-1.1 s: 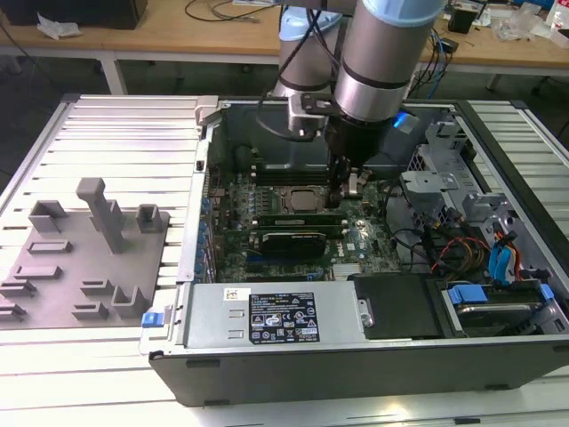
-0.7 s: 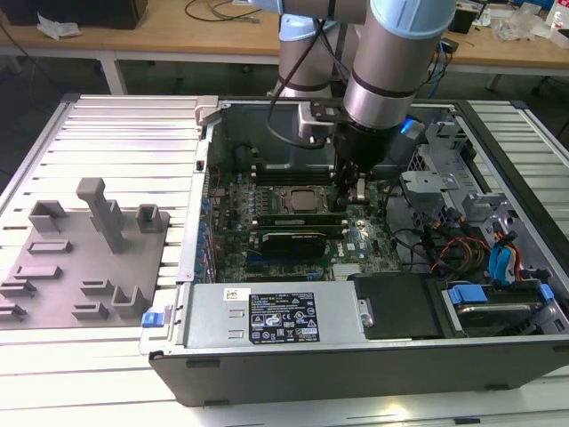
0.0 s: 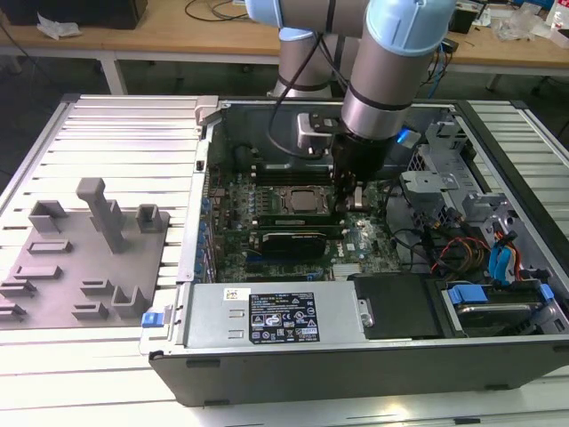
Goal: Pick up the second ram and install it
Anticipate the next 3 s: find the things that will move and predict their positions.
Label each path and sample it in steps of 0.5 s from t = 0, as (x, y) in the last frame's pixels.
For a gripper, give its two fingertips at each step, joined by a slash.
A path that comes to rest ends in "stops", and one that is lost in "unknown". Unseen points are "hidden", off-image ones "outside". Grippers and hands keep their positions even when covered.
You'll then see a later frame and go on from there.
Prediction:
gripper: (328, 219)/(328, 220) (324, 215)/(324, 215) (301, 216)/(301, 217) (275, 219)/(275, 219) (271, 220)/(271, 221) (272, 217)/(272, 217) (288, 216)/(288, 216)

